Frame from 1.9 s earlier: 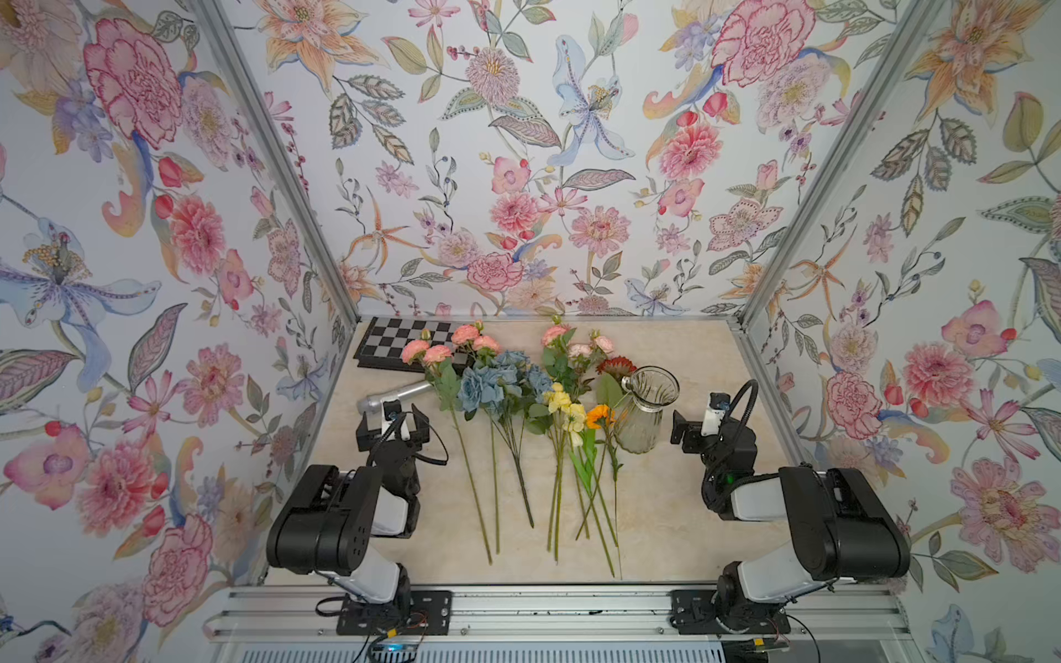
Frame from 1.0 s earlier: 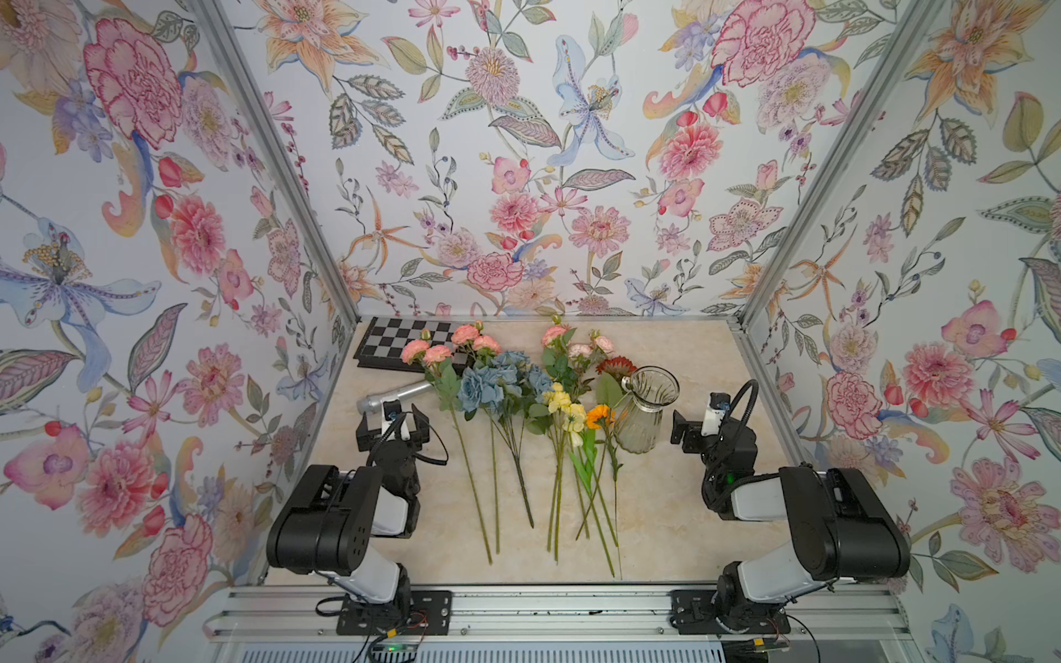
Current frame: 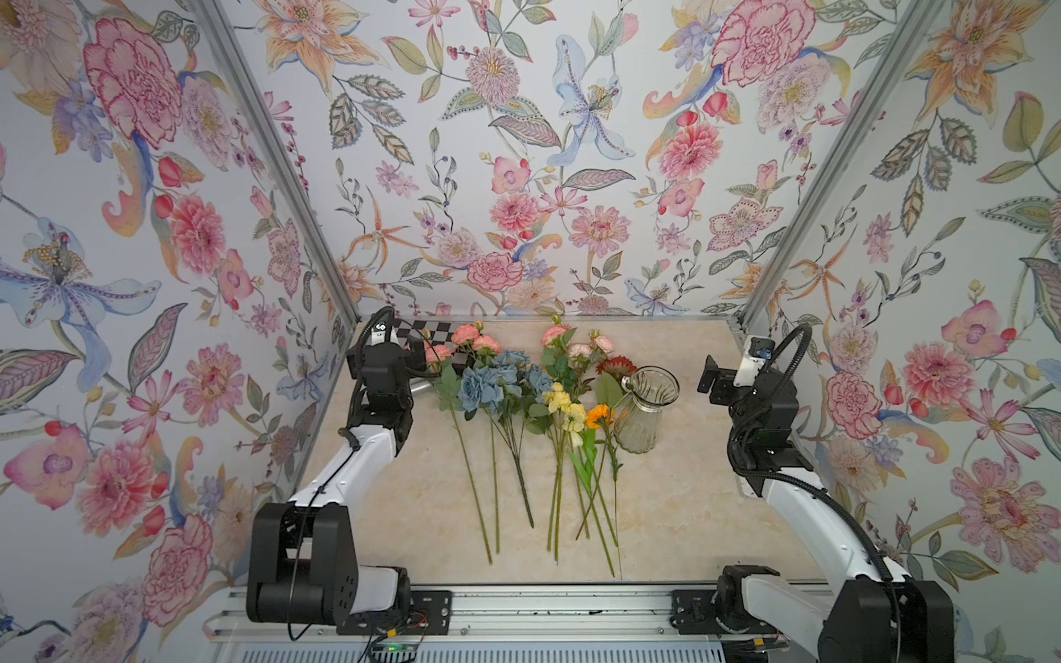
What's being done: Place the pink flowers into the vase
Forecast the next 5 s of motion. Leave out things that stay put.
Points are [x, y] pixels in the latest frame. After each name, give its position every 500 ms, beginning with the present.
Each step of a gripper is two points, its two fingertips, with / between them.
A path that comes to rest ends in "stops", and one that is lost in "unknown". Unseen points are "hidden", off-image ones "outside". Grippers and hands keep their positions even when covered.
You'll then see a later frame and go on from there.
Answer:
pink flower stem: [449, 409] [449, 409] [449, 409] [447, 411] [442, 407] [433, 333] [444, 290] [459, 259] [461, 254] [466, 252] [488, 244]
robot's left gripper: [361, 345]/[408, 338] [401, 370]/[439, 365] [423, 373]/[449, 369] [436, 379]/[450, 376] [441, 376]/[445, 375] [424, 290]/[428, 289] [435, 246]/[440, 245] [458, 237]/[462, 236] [462, 232]/[466, 231] [463, 232]/[470, 232] [443, 237]/[485, 232]
robot's right gripper: [708, 358]/[758, 364] [668, 302]/[720, 298] [552, 329]/[595, 310] [540, 337]/[582, 316] [541, 336]/[583, 316] [526, 337]/[565, 315] [480, 319]/[506, 302] [460, 302]/[478, 291] [462, 288]/[474, 282] [465, 283]/[467, 282] [483, 273]/[484, 273]

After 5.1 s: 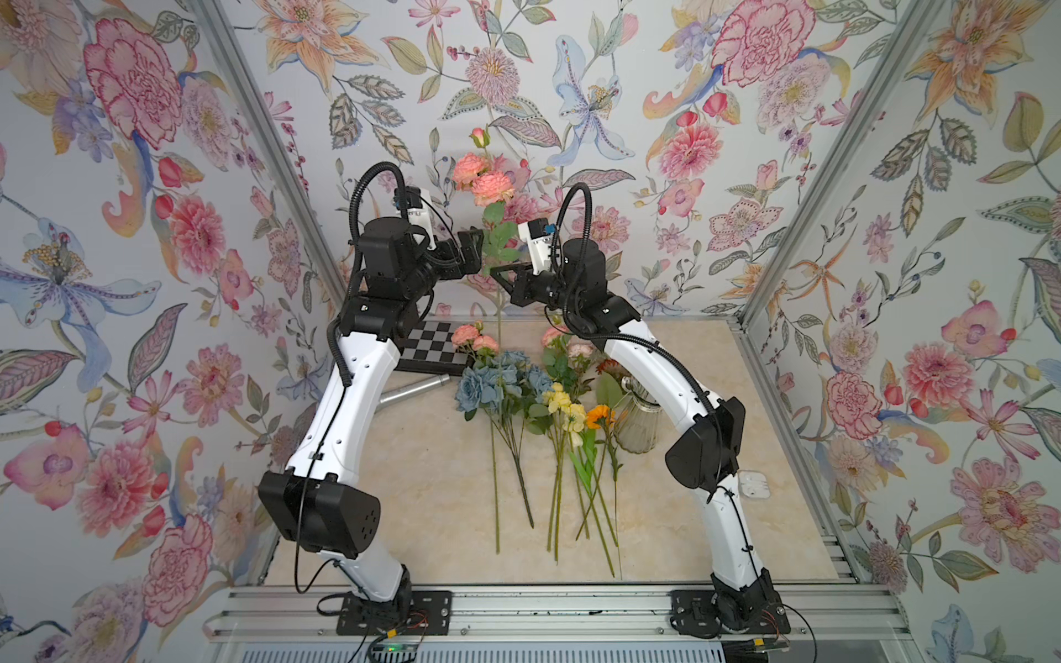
pink flower stem: [494, 242] [580, 179] [709, 143] [762, 163] [731, 222] [699, 274] [692, 287] [694, 280] stops
robot's left gripper: [438, 238]/[482, 233] [434, 271]/[477, 266] [436, 300]/[477, 294] [437, 316]/[477, 310] [444, 326]/[482, 321] [442, 331]/[479, 325] [444, 339]/[480, 334] [448, 342]/[480, 338] [455, 349]/[483, 347] [459, 359]/[485, 357] [465, 363]/[487, 362]
robot's right gripper: [492, 270]/[493, 270] [569, 230]/[572, 230] [677, 220]/[680, 219] [727, 237]/[731, 237] [713, 277]/[717, 277] [677, 322]/[680, 322] [665, 335]/[676, 334] [656, 341]/[690, 340] [654, 355]/[703, 352] [658, 365]/[708, 361] [652, 366]/[704, 361]

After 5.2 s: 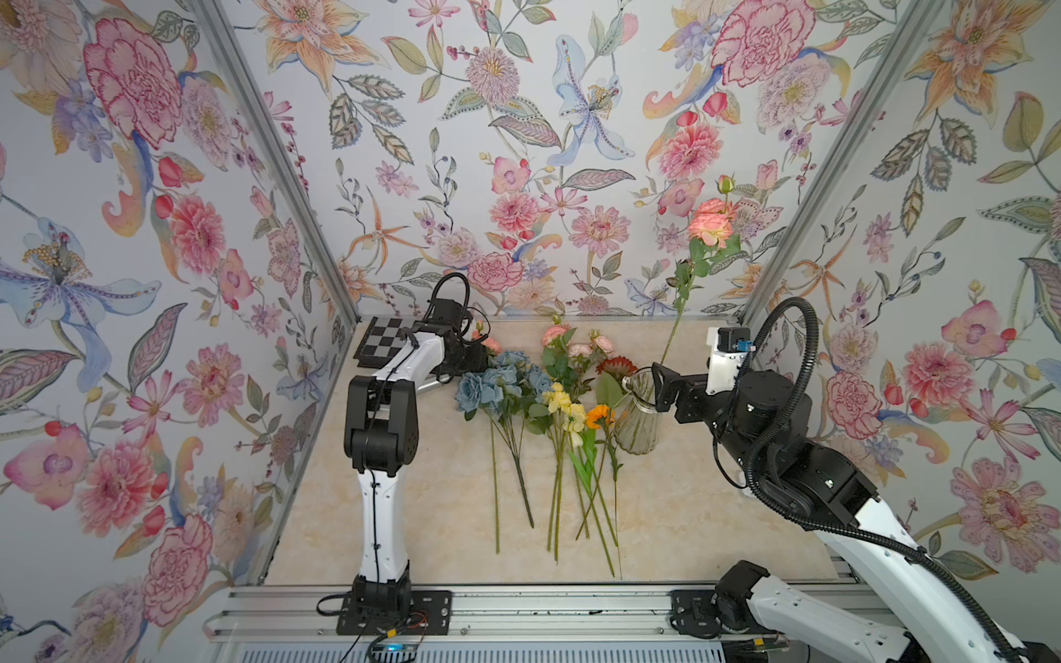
pink flower stem: [487, 406] [487, 407] [485, 404] [482, 396] [480, 390] [477, 385] [477, 385] [477, 385] [477, 385] [478, 383] [476, 367]
robot's left gripper: [469, 366]/[489, 365] [481, 370]/[491, 369] [482, 364]/[485, 364] [482, 343]/[483, 343] [483, 334]/[493, 333] [461, 332]/[491, 330] [446, 404]/[472, 400] [463, 425]/[488, 422] [459, 433]/[482, 432] [468, 438]/[476, 438] [471, 424]/[474, 424]
robot's right gripper: [654, 365]/[707, 361] [659, 370]/[712, 367] [651, 378]/[703, 369] [608, 374]/[652, 354] [593, 371]/[634, 349] [590, 370]/[630, 348] [603, 361]/[642, 344] [602, 362]/[638, 346] [601, 359]/[637, 343] [593, 360]/[628, 344] [544, 393]/[571, 383]

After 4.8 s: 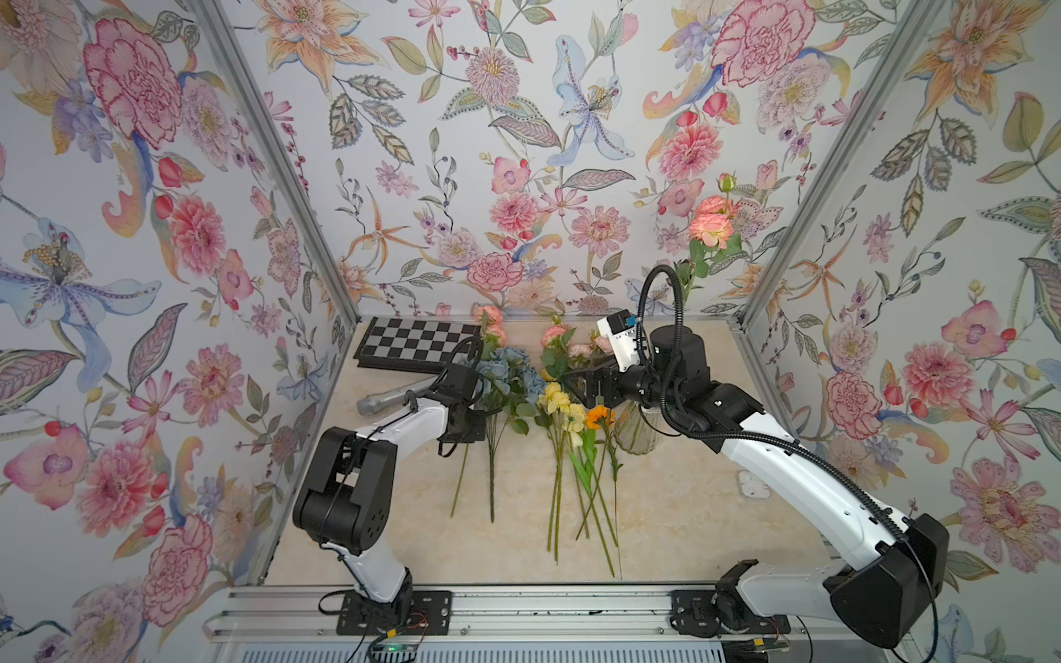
pink flower stem: [479, 380] [472, 349] [459, 325] [455, 316] [457, 314] [465, 312] [469, 312] [469, 308] [466, 297] [433, 295] [425, 245]
blue flower bouquet: [496, 399] [494, 391] [486, 382] [480, 373] [479, 370] [478, 370] [479, 369] [487, 358] [503, 329] [513, 332] [504, 352]
robot's left gripper: [472, 434]/[474, 434] [470, 409]/[472, 409] [459, 389]/[461, 389] [459, 383]/[461, 383] [462, 382]/[464, 382] [465, 384]/[468, 384] [466, 384]/[468, 384] [468, 382]/[470, 382] [466, 374]/[468, 374] [449, 369]/[451, 369] [444, 334]/[446, 334]
robot's right gripper: [562, 377]/[594, 363] [530, 402]/[553, 398] [518, 389]/[542, 386] [499, 391]/[521, 389] [476, 412]/[495, 414] [463, 432]/[482, 434] [463, 424]/[469, 426] [473, 418]/[474, 418] [492, 381]/[494, 381] [506, 387]/[508, 388] [498, 402]/[499, 402]

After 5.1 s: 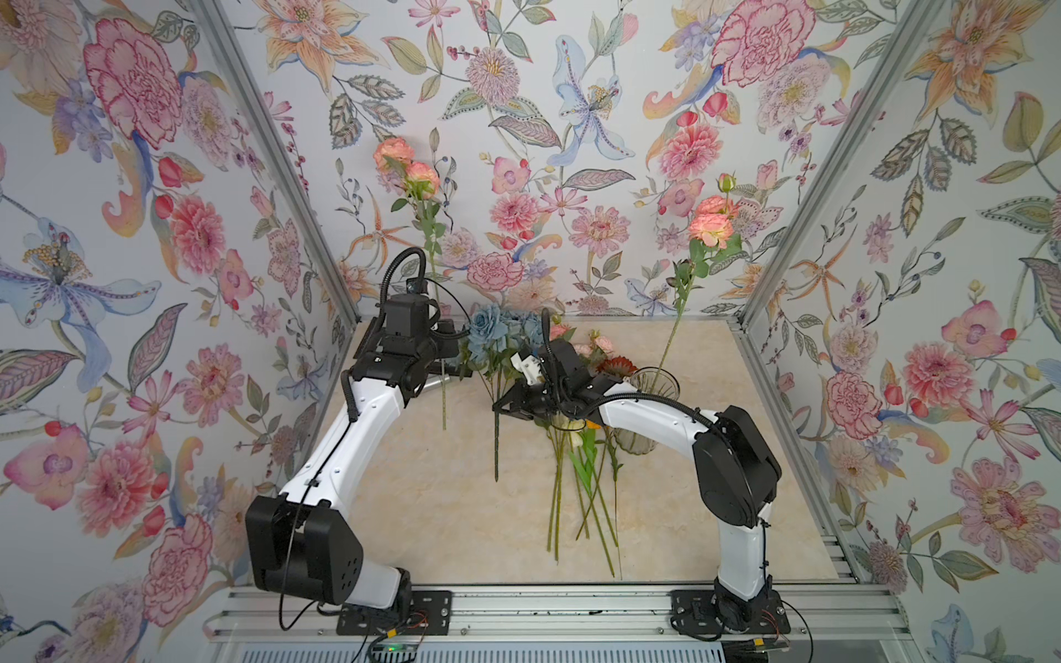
pink flower stem: [424, 237] [439, 227] [444, 222] [452, 201] [480, 188] [523, 180] [535, 183] [533, 177] [532, 178] [533, 183] [535, 188]
blue flower bouquet: [502, 355] [483, 374] [477, 389] stops
robot's left gripper: [444, 329]/[446, 329] [445, 328]/[447, 328] [445, 327]/[447, 327] [460, 312]/[462, 312] [489, 311]/[491, 311] [526, 317]/[527, 318] [542, 323]/[544, 324] stops
robot's right gripper: [493, 407]/[494, 408] [478, 428]/[479, 429] [473, 431]/[488, 436] [490, 396]/[507, 401] [520, 276]/[536, 278] [517, 253]/[530, 253] [523, 258]/[536, 259] [549, 257]/[564, 258] [538, 256]/[551, 255] [525, 249]/[535, 248] [528, 243]/[529, 243]

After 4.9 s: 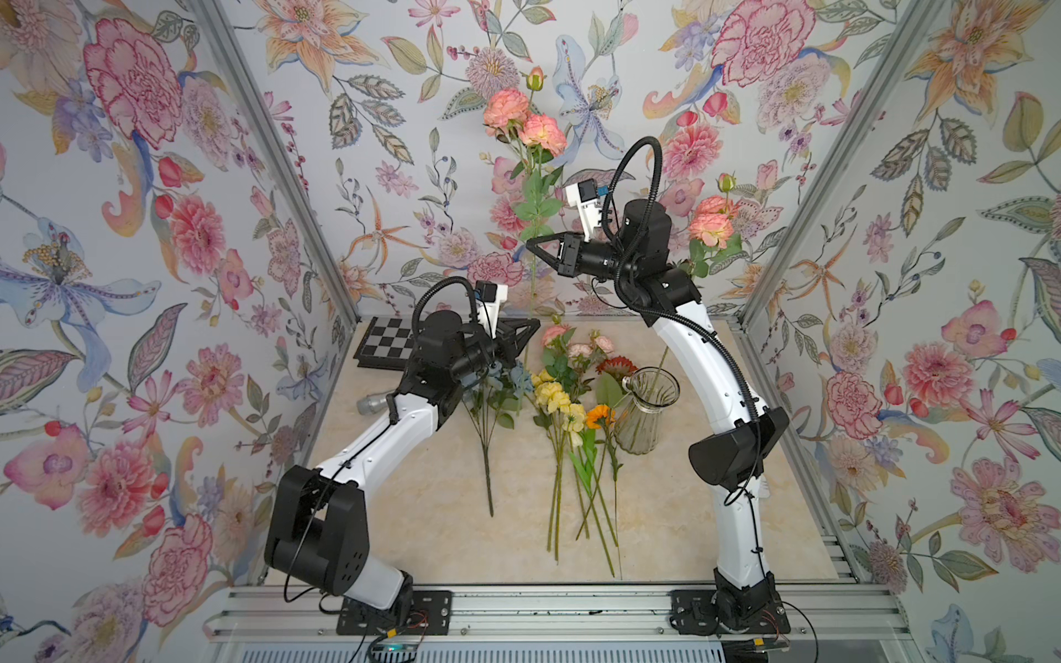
pink flower stem: [534, 187] [542, 191] [637, 154] [726, 164] [775, 183] [734, 245] [728, 283] [740, 296] [749, 294] [741, 289] [736, 285]
robot's left gripper: [538, 323]/[540, 324] [533, 320]/[547, 327] [530, 319]/[557, 333] [532, 320]/[558, 334] [525, 324]/[554, 336] [521, 332]/[551, 342] [521, 336]/[551, 346] [521, 339]/[551, 350] [512, 345]/[545, 353] [505, 360]/[538, 368] [525, 376]/[556, 385]
robot's right gripper: [528, 243]/[529, 243] [537, 245]/[538, 245] [612, 233]/[613, 233] [690, 255]/[693, 254] [755, 247]/[758, 246] [701, 311]/[703, 311] [691, 340]/[694, 340] [680, 343]/[701, 345] [669, 341]/[710, 343] [652, 326]/[698, 318] [638, 327]/[684, 317]

